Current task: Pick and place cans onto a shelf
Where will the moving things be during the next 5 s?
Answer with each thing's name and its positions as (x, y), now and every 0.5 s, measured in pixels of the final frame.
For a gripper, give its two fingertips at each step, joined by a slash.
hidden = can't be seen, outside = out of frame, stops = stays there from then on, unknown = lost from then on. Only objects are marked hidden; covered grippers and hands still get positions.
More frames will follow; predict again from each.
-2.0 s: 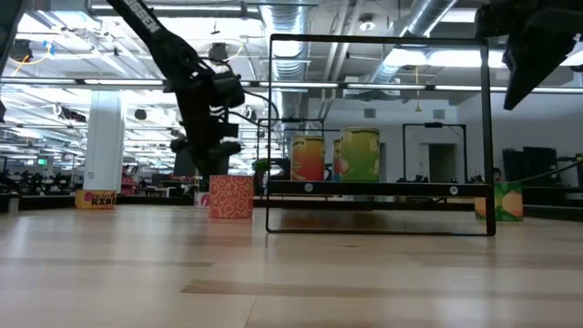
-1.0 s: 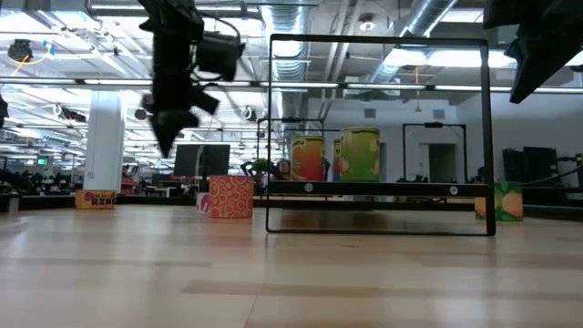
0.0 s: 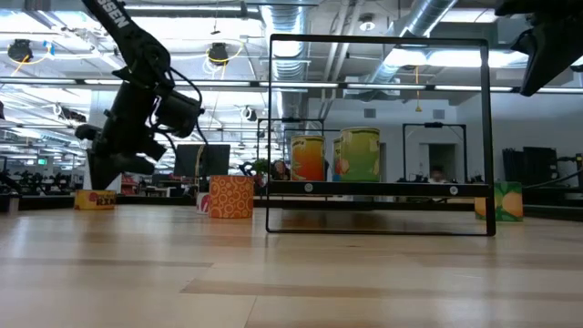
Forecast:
yellow pineapple can: (96, 200) (127, 201) (174, 203) stops
green peach can: (499, 201) (499, 201) (499, 201) (499, 201) (499, 201) (499, 201) (476, 177) (452, 153) (424, 146) (401, 152) (393, 155)
robot's left gripper: (95, 193)/(95, 193) (123, 198)/(123, 198) (174, 148)/(174, 148) (127, 142)/(127, 142) (136, 150)/(136, 150) (140, 149)/(140, 149) (144, 150)/(144, 150) (146, 150)/(146, 150) (188, 152)/(188, 152) (212, 151)/(212, 151) (211, 158)/(211, 158)
robot's right gripper: (528, 95)/(526, 96) (529, 94)/(527, 95) (531, 96)/(530, 97) (516, 136)/(516, 136) (499, 172)/(498, 171) (502, 189)/(500, 185) (505, 192)/(505, 191) (480, 137)/(480, 137) (436, 133)/(436, 133) (412, 140)/(411, 140) (401, 142)/(400, 142)

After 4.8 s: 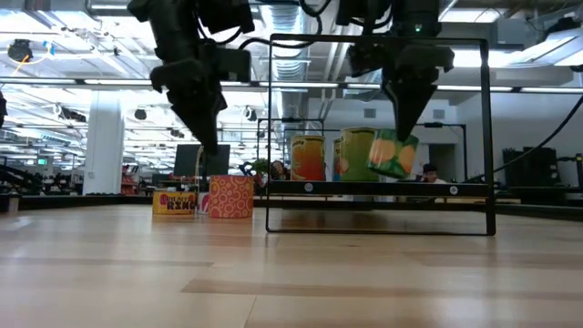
red ring-patterned can: (230, 197) (230, 197) (230, 197) (230, 197) (229, 197) (237, 180) (281, 153) (319, 133) (318, 149) (318, 162) (319, 162)
robot's left gripper: (215, 155)/(215, 155) (215, 157)/(215, 157) (227, 153)/(226, 153) (225, 166)/(220, 166) (224, 184)/(219, 186) (233, 168)/(233, 168) (290, 116)/(290, 116) (318, 117)/(318, 117) (326, 138)/(326, 138) (325, 146)/(325, 146) (335, 131)/(336, 130)
robot's right gripper: (403, 142)/(403, 142) (399, 142)/(398, 142) (397, 141)/(396, 142) (406, 107)/(404, 108) (460, 44)/(456, 48) outside outside outside outside stops

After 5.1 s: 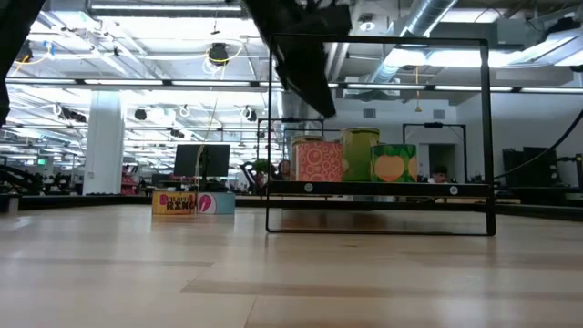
robot's left gripper: (333, 119)/(333, 118) (276, 154)/(275, 154) (301, 150)/(301, 150) (230, 152)/(230, 152) (192, 136)/(191, 137) (172, 129)/(172, 130) (179, 126)/(179, 126) stops
robot's right gripper: outside outside outside outside (461, 49)/(461, 48) (447, 118)/(447, 117) (428, 156)/(428, 156) (419, 175)/(418, 174) (411, 154)/(412, 153) (397, 151)/(398, 149) (397, 153)/(398, 152)

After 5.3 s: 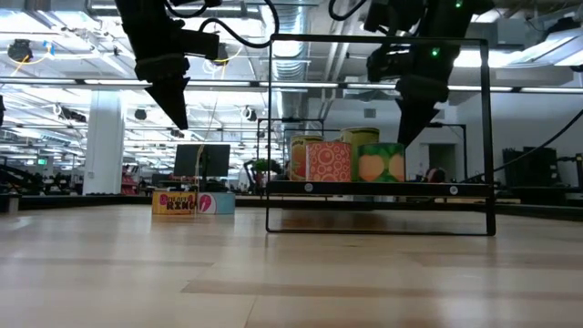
light blue tuna can: (215, 203) (215, 203) (215, 203) (215, 203) (216, 203) (217, 197) (248, 165) (283, 149) (311, 159) (329, 167) (329, 167)
robot's left gripper: (184, 129)/(184, 129) (184, 129)/(184, 129) (207, 130)/(207, 130) (222, 170)/(222, 170) (221, 199)/(221, 200) (217, 199)/(217, 199) (249, 138)/(249, 138) (283, 133)/(283, 133) (311, 125)/(311, 124) (287, 131)/(286, 129) (182, 183)/(180, 184)
robot's right gripper: (398, 152)/(399, 151) (404, 151)/(404, 151) (418, 111)/(418, 109) (495, 56)/(495, 57) (546, 48)/(543, 52) (553, 43)/(550, 47) stops

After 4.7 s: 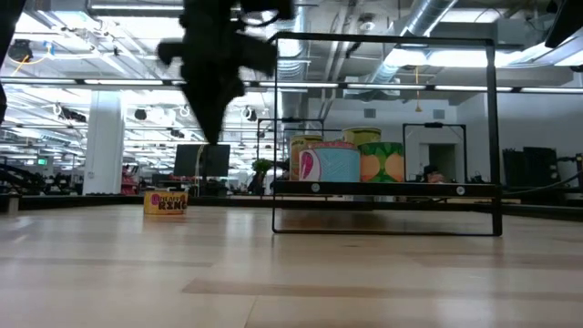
yellow pineapple can: (166, 203) (166, 203) (166, 203) (169, 203) (170, 202) (170, 202) (168, 202) (167, 202) (167, 203) (168, 205) (184, 193)
robot's left gripper: (218, 145)/(217, 145) (163, 190)/(161, 192) (149, 194)/(147, 196) (159, 192)/(157, 193) (162, 186)/(160, 188) (169, 184)/(167, 186) (167, 188)/(165, 189) (158, 196)/(156, 197) (160, 200)/(159, 201) (166, 202)/(166, 202) (168, 194)/(168, 194)

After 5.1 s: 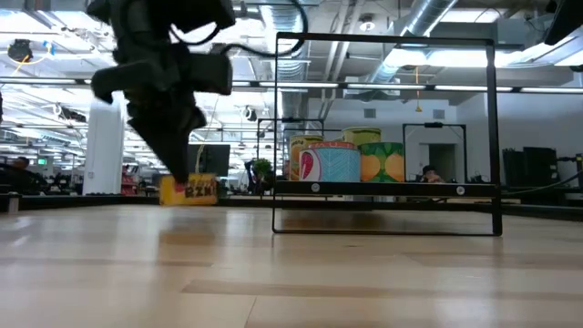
yellow pineapple can: (189, 190) (269, 142) (349, 94) (382, 107) (394, 116) (400, 124) (399, 125) (397, 126) (404, 158) (405, 166) (405, 166)
robot's left gripper: (180, 184)/(180, 184) (258, 93)/(258, 93) (345, 83)/(345, 83) (385, 102)/(385, 102) (396, 93)/(396, 93) (402, 110)/(402, 110) (400, 108)/(400, 107) (399, 108)/(400, 107) (395, 111)/(397, 108) (322, 54)/(322, 51) (187, 55)/(185, 52)
robot's right gripper: (554, 41)/(550, 45) (554, 41)/(550, 45) (554, 41)/(550, 45) (554, 41)/(550, 45) (554, 41)/(549, 45) (554, 41)/(549, 45) (554, 41)/(549, 45) (554, 41)/(549, 45) (554, 41)/(550, 45) (547, 40)/(543, 44) outside

